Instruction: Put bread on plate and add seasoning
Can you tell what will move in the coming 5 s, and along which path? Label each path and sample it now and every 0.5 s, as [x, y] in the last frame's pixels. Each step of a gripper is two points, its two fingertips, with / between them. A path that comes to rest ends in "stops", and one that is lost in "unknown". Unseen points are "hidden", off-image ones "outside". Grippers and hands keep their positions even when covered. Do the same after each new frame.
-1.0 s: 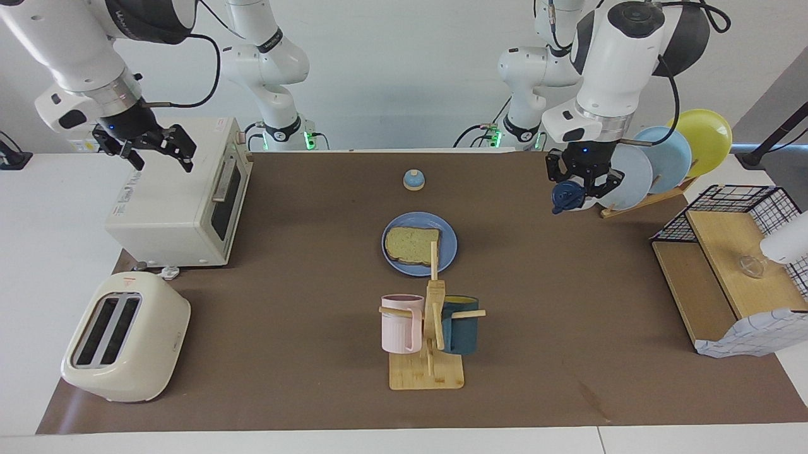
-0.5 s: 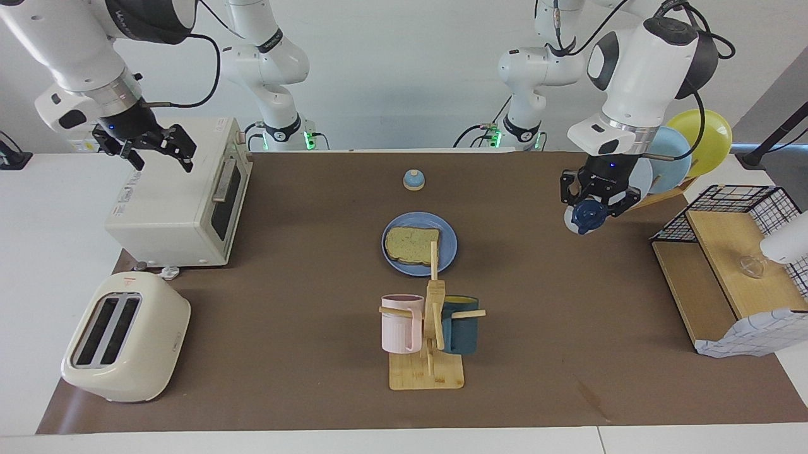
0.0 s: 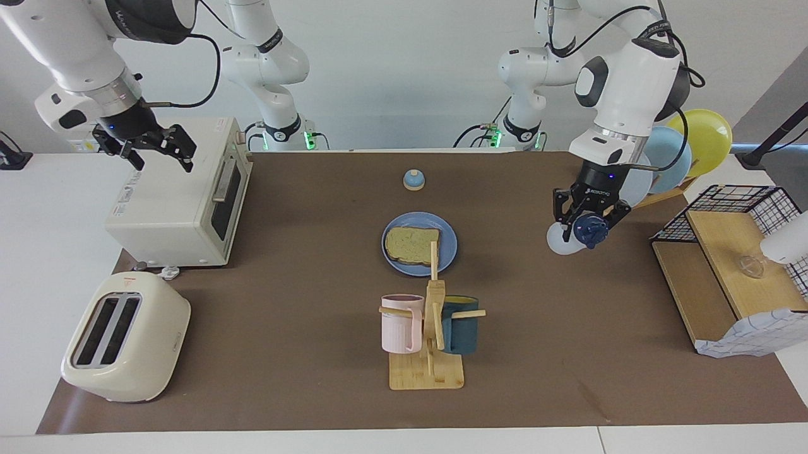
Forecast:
white seasoning bottle with blue cap: [574, 235] [573, 256] [570, 274] [564, 290] [552, 295] [546, 298] [544, 300] [552, 301] stops
robot's left gripper: [567, 241]/[584, 244] [568, 261]/[584, 263] [566, 280]/[581, 281] [560, 296]/[575, 297] [546, 301]/[561, 302] [538, 302]/[554, 304] [537, 307]/[556, 310] [541, 306]/[569, 310] [536, 302]/[575, 308] stops

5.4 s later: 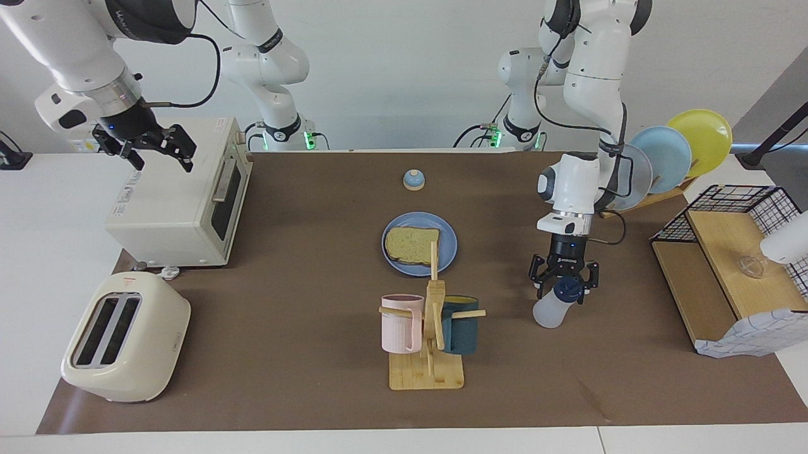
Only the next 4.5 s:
robot's left gripper: [544, 299]/[582, 303] [542, 294]/[579, 299] [539, 280]/[576, 285] [543, 266]/[581, 271] [548, 250]/[587, 255] [557, 231]/[598, 236] [573, 203]/[616, 208] [586, 177]/[632, 182] [592, 156]/[638, 159] [596, 163]/[641, 166]

